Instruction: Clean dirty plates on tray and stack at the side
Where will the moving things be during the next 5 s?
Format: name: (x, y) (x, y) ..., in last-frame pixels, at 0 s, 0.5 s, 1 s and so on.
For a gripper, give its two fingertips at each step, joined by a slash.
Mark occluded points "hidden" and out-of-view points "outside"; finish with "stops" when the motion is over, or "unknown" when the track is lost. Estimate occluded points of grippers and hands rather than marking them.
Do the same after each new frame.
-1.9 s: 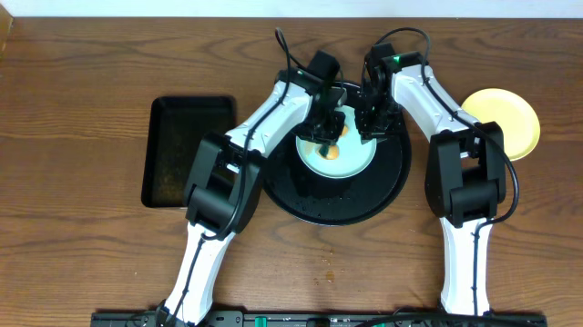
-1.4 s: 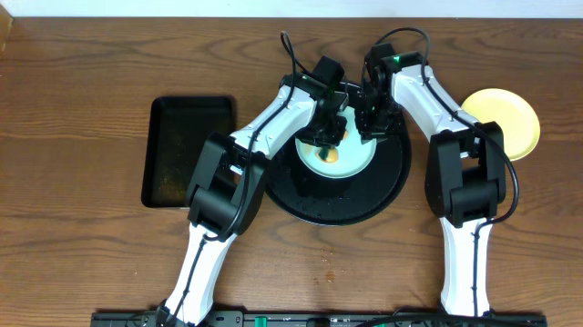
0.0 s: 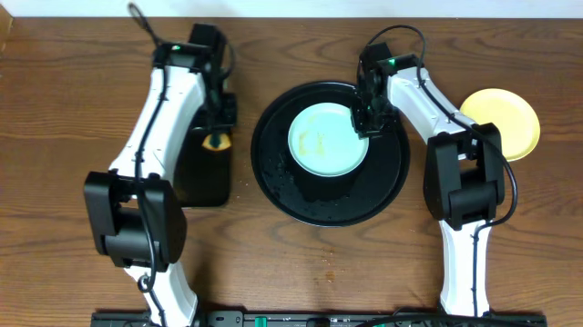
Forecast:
pale green plate: (328, 139) (326, 140) (324, 139) (325, 138) (326, 136) (324, 141) (317, 156) stops
green and yellow sponge: (217, 133) (211, 151) (211, 151) (216, 145) (220, 140) (243, 136) (292, 134) (296, 148) (305, 159) (317, 172) (282, 130)
robot's left gripper: (216, 131)/(219, 131) (209, 151)/(212, 150) (208, 151)/(213, 150) (208, 151)/(213, 150) (210, 149)/(212, 149) (247, 121)/(248, 121) (298, 130)/(300, 130) (294, 149)/(296, 149) (305, 160)/(306, 160) (322, 173)/(324, 174) (287, 122)/(289, 123)
robot's right gripper: (361, 137)/(369, 136) (362, 135)/(362, 135) (362, 126)/(362, 126) (358, 108)/(358, 108) (349, 113)/(349, 113) (361, 131)/(361, 131) (353, 151)/(353, 151) stops

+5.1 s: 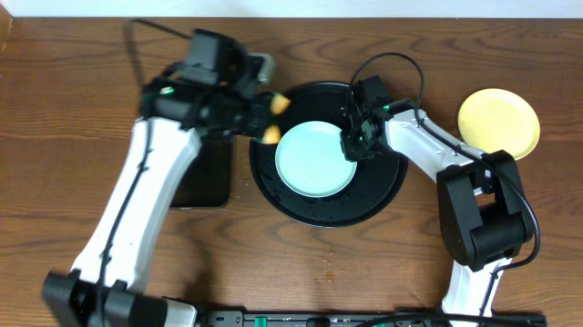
green and yellow sponge: (272, 119) (231, 142) (306, 136) (323, 144) (313, 153) (298, 146) (283, 125) (212, 152) (203, 170) (200, 179) (199, 163)
robot's left gripper: (266, 120)/(268, 120) (232, 140)/(234, 140) (305, 137)/(307, 137) (324, 147)/(325, 147) (312, 153)/(314, 153) (288, 158)/(290, 158) (280, 132)/(282, 132) (205, 149)/(207, 148) (185, 171)/(211, 167) (189, 181)/(206, 178) (196, 171)/(198, 170)

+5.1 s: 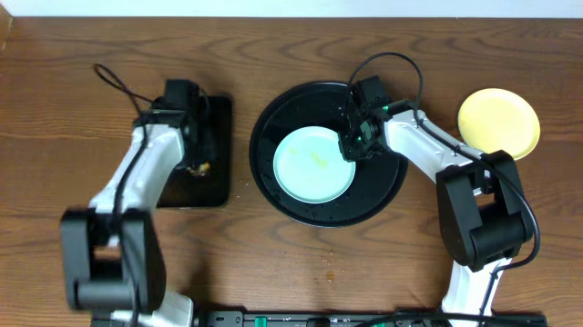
pale green plate: (314, 164) (314, 164) (314, 164) (314, 164) (314, 164) (314, 164) (314, 164) (314, 164) (314, 164) (322, 139) (332, 106)
green and yellow sponge: (199, 159) (246, 123) (282, 132) (314, 153) (319, 161) (320, 161) (322, 163) (298, 151) (267, 135) (226, 139) (198, 150)
robot's left gripper: (194, 158)/(196, 157) (228, 123)/(230, 123) (319, 145)/(323, 146) (317, 146)/(329, 149) (301, 153)/(330, 158) (315, 152)/(320, 153) (300, 161)/(322, 166) (309, 171)/(312, 171) (289, 135)/(292, 136) (209, 167)/(211, 167) (191, 171)/(195, 170)
robot's right gripper: (345, 153)/(354, 151) (345, 153)/(354, 151) (345, 153)/(354, 151) (345, 153)/(354, 151) (345, 153)/(354, 151) (345, 153)/(354, 151) (345, 153)/(354, 151) (340, 153)/(356, 151) (350, 152)/(350, 152) (355, 131)/(355, 131) (369, 84)/(369, 84)

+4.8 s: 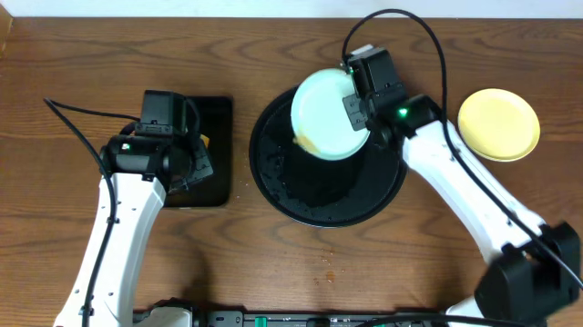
pale green plate: (331, 114) (335, 93) (332, 88) (335, 89) (340, 101) (418, 87) (488, 94) (500, 117) (499, 124) stops
green and yellow sponge: (198, 148) (198, 153) (199, 152) (199, 152) (201, 147) (201, 155) (199, 159) (198, 158) (200, 164) stops
robot's left gripper: (192, 170)/(195, 169) (191, 175)/(194, 174) (191, 174)/(194, 173) (192, 173)/(195, 172) (193, 163)/(196, 162) (194, 168)/(198, 168) (196, 163)/(199, 162) (193, 161)/(197, 160) (190, 161)/(196, 160) (173, 166)/(208, 160) (172, 167)/(209, 160)
robot's right gripper: (367, 94)/(367, 94) (367, 76)/(367, 76) (354, 74)/(354, 74) (355, 74)/(355, 74) (360, 85)/(360, 85) (461, 74)/(461, 74) (549, 105)/(549, 105) (530, 110)/(552, 123) (480, 100)/(503, 110) (444, 102)/(482, 114) (444, 103)/(481, 115)

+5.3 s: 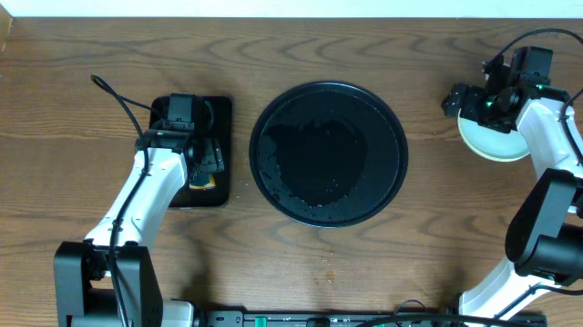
robot's left gripper: (172, 167)/(209, 160) (172, 167)/(209, 160) (172, 167)/(209, 160) (172, 167)/(209, 160) (172, 167)/(209, 160) (172, 167)/(209, 160) (172, 167)/(209, 160) (171, 167)/(209, 160) (171, 167)/(209, 160) (166, 161)/(205, 154) (115, 155)/(164, 140)
robot's right gripper: (444, 103)/(481, 115) (444, 103)/(481, 115) (471, 62)/(521, 69) (479, 106)/(556, 87) (480, 237)/(566, 214) (442, 186)/(510, 170) (423, 184)/(475, 177) (419, 189)/(470, 182) stops

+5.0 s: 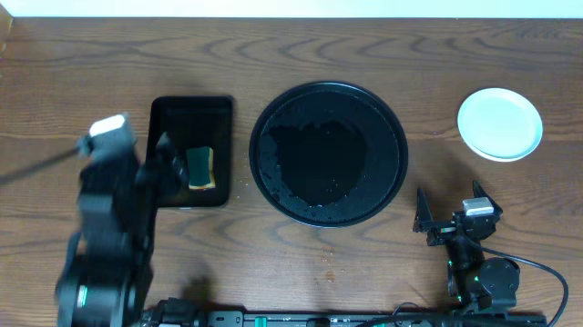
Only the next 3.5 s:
robot's left gripper: (115, 155)/(164, 140) (110, 215)/(158, 201) (104, 183)/(146, 177) (132, 177)/(169, 169) (154, 188)/(189, 177) (160, 192)/(196, 182) stops

